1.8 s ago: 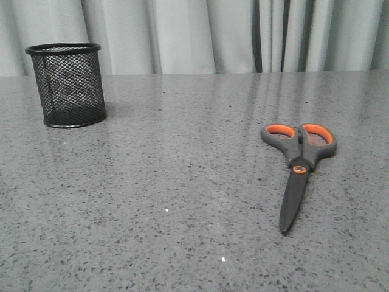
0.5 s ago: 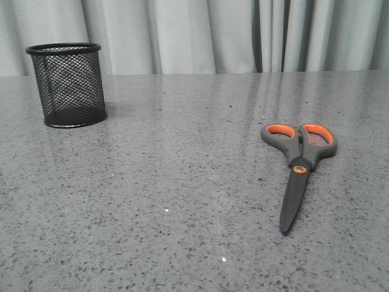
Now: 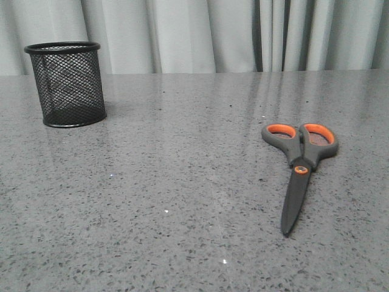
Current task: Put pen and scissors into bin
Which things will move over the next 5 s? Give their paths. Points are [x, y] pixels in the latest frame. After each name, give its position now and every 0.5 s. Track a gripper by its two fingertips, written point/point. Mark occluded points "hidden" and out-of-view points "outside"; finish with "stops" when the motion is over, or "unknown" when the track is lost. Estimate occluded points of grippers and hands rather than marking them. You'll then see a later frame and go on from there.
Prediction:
pink pen: hidden hidden hidden hidden hidden [57, 13] [63, 24] [74, 66] [71, 70] [69, 73] [69, 73]
robot's left gripper: outside outside outside outside outside outside [73, 11]/[79, 10] [67, 15]/[90, 9] outside stops
robot's right gripper: outside outside outside outside outside outside outside outside outside [285, 76]/[330, 75] [265, 136]/[323, 138]

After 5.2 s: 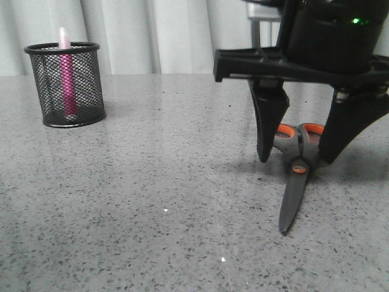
grey and orange scissors: [299, 162] [296, 160] [229, 88] [174, 73] [119, 57] [64, 41] [49, 46] [46, 47] stops
robot's right gripper: [266, 155]/[318, 157] [283, 177]/[309, 176] [214, 84]/[230, 84] outside outside/[52, 0] [47, 32]/[60, 33] [41, 30]/[73, 31] outside outside stops

